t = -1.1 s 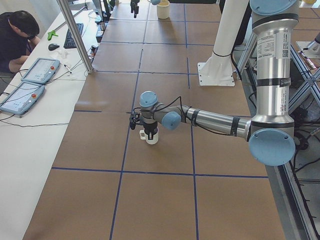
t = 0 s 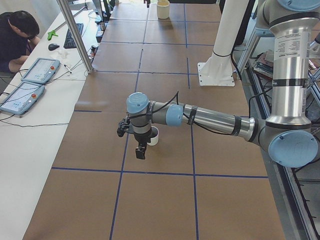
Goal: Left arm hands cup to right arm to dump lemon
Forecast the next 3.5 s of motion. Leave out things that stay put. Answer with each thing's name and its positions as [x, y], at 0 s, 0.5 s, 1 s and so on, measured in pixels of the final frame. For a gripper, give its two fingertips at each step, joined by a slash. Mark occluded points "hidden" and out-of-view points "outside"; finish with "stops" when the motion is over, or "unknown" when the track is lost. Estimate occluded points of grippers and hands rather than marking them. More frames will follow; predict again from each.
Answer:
robot's left gripper: [143, 158]/[148, 143] [151, 167]/[155, 150] [155, 169]/[158, 151] [153, 171]/[157, 153] stops
robot's right gripper: [149, 9]/[145, 5] [156, 6]/[154, 3] [158, 7]/[156, 3] stops

